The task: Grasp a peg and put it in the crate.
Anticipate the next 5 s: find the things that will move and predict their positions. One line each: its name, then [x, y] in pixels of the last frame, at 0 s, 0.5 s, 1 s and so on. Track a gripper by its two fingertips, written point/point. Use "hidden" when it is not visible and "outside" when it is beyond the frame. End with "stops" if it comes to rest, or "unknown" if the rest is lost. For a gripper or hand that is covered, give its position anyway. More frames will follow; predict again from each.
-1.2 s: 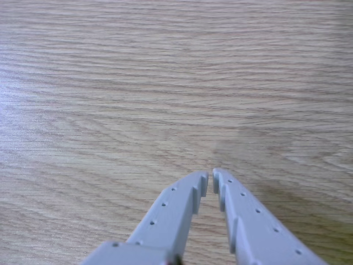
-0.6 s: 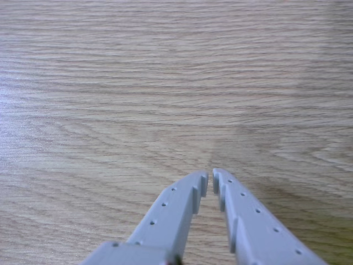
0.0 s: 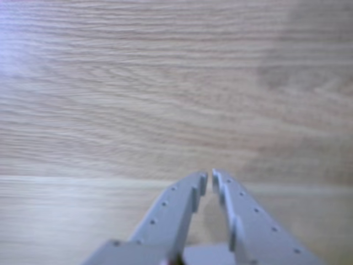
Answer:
blue clothes peg: hidden [121, 103] [190, 125] [191, 156] [199, 177] [202, 186] [202, 185] [202, 185] [202, 185] hidden hidden
white robot gripper: [206, 173]/[215, 171] [206, 173]/[214, 170] [184, 170]/[215, 170] [175, 170]/[215, 170] [185, 171]/[216, 170] [189, 171]/[216, 170] [190, 170]/[216, 170] [190, 170]/[216, 170] [190, 170]/[216, 170] [194, 170]/[215, 170] [200, 171]/[215, 170]

